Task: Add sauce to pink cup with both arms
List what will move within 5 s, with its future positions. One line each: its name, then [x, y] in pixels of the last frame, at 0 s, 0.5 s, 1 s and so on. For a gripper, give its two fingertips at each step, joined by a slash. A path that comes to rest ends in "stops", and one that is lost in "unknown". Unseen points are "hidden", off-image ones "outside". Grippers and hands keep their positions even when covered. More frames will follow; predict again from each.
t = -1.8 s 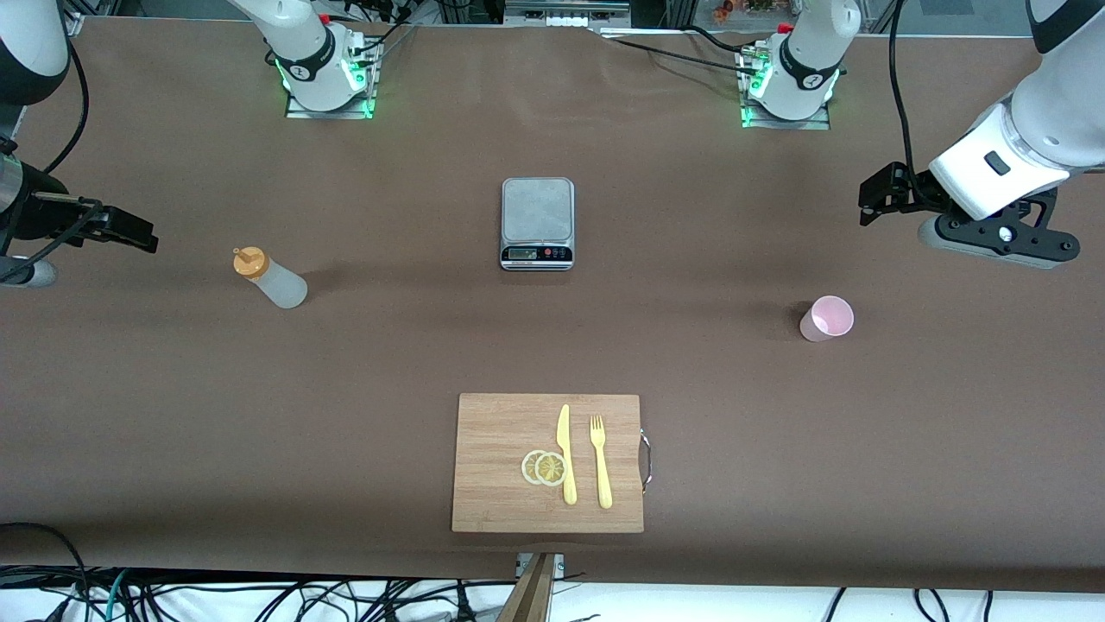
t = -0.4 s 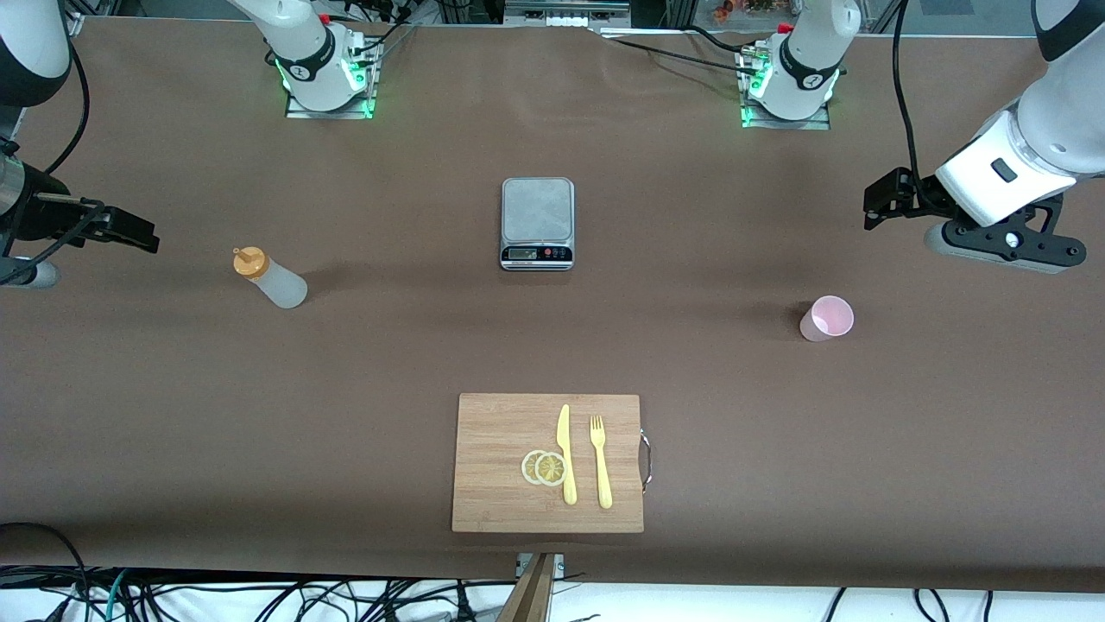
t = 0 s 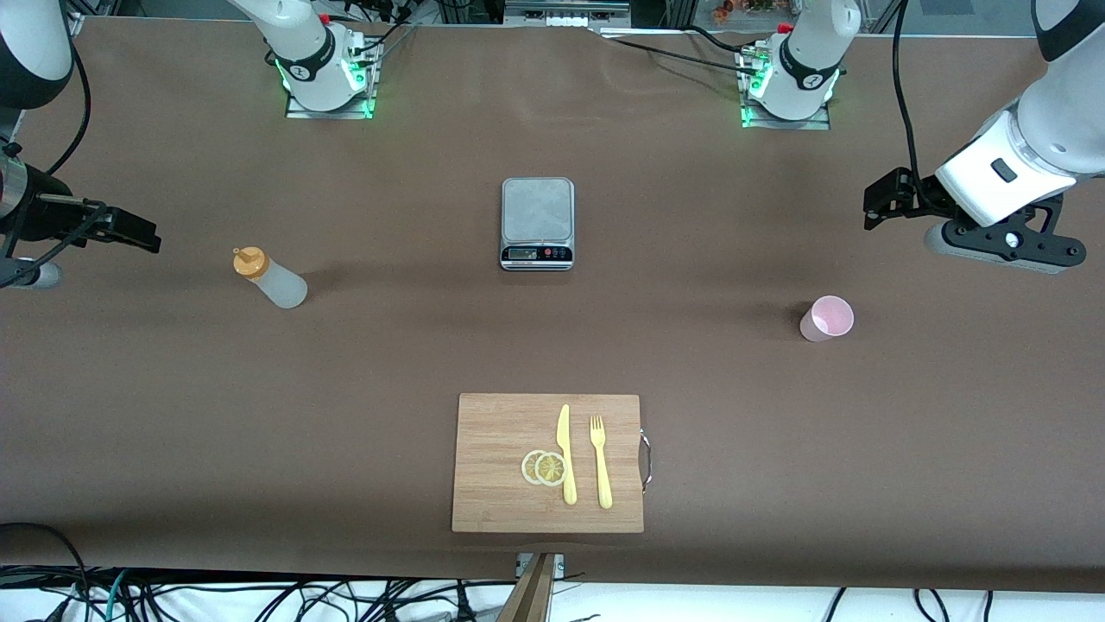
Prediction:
pink cup: [827, 318] [827, 318] [827, 318] [827, 318] [827, 318] [827, 318] [827, 318] [827, 318] [798, 312] [751, 296] [625, 225]
robot's left gripper: [869, 223]/[941, 237] [869, 223]/[941, 237] [869, 224]/[940, 237] [867, 226]/[938, 240] [869, 273]/[932, 285] [856, 310]/[908, 317] [833, 308]/[880, 315] [834, 312]/[868, 316] [841, 316]/[844, 316] [771, 305]/[773, 305] [628, 228]/[630, 228]

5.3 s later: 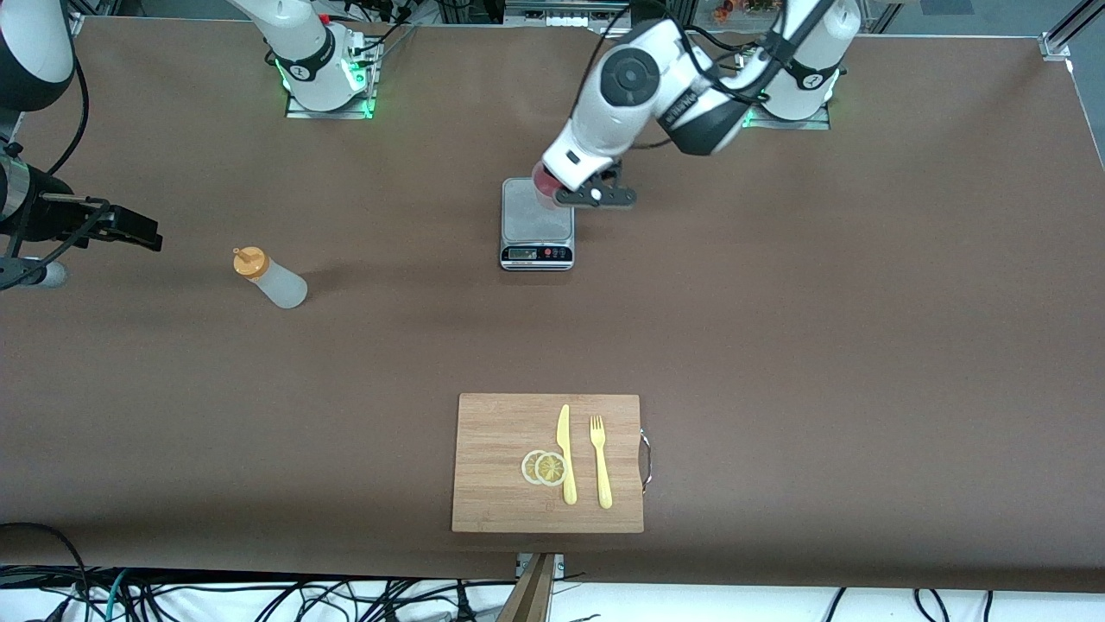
robot's left gripper: [573, 184]/[575, 184] [549, 168]/[551, 168] [551, 182]/[553, 182] [558, 196]/[562, 196] [530, 201]/[564, 197] [578, 221]/[633, 218] [722, 254]/[786, 260] [835, 260]/[902, 265] [882, 262]/[949, 263] stops
robot's right gripper: [88, 242]/[155, 245] [96, 254]/[152, 226] [104, 238]/[124, 184] [156, 228]/[160, 174] [221, 272]/[224, 225] [239, 296]/[241, 249] [255, 295]/[257, 250] [275, 293]/[274, 249] [280, 285]/[280, 258] [263, 298]/[261, 271] [265, 301]/[262, 279]

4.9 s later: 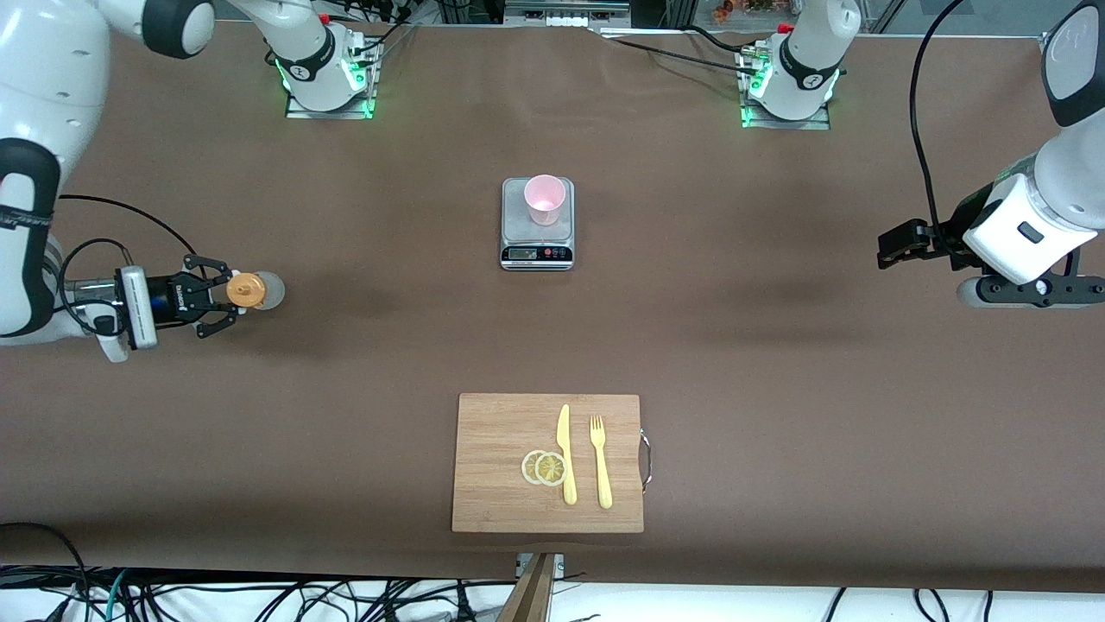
sauce bottle with orange cap: [256, 290] [302, 295] [330, 287] [348, 273] [368, 257] hidden hidden [464, 195] [469, 183] stops
robot's right gripper: [262, 300]/[259, 278] [301, 301]/[299, 278] [323, 294]/[322, 271] [332, 287]/[330, 262] [378, 259]/[376, 235] [436, 233]/[437, 210] [449, 219]/[451, 196] [458, 207]/[461, 185] [468, 193]/[471, 172] [461, 192]/[464, 170] [460, 186]/[464, 165]

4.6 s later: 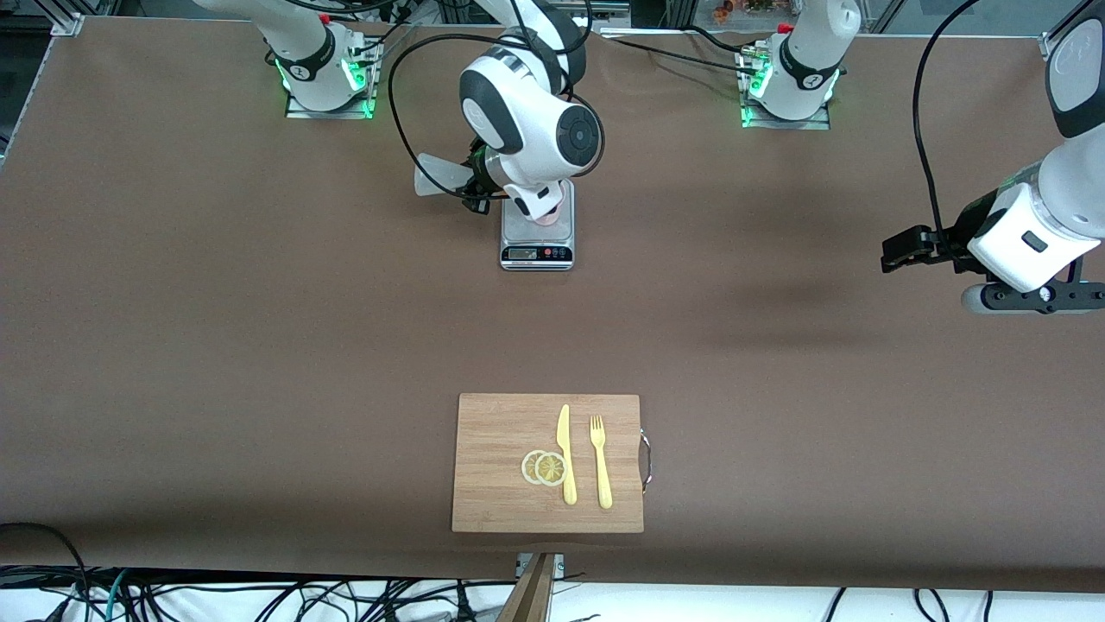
sauce bottle with orange cap: [464, 181] [466, 180] [468, 179] [474, 183] [487, 198] [443, 213] [355, 230] [296, 231] [305, 242] [304, 249] [302, 255]
robot's right gripper: [460, 191]/[463, 169] [461, 186]/[464, 165] [467, 188]/[471, 167] [483, 197]/[489, 174] [468, 216]/[471, 192] [435, 233]/[433, 207] [361, 242]/[354, 217] [304, 238]/[295, 217] [315, 249]/[308, 229] [307, 267]/[302, 248] [307, 270]/[302, 252]

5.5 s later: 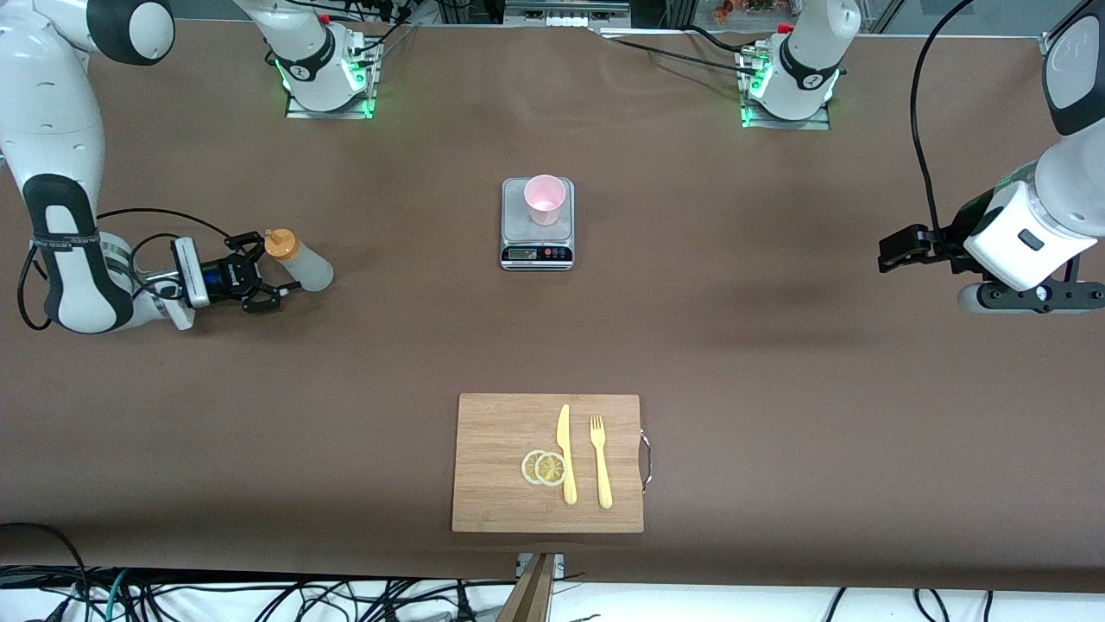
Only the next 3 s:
robot's right gripper: [299, 281]/[288, 243] [244, 269]/[229, 226] [126, 244]/[123, 190] [122, 262]/[158, 223] [139, 250]/[197, 250] [99, 238]/[164, 249] [66, 208]/[131, 221]

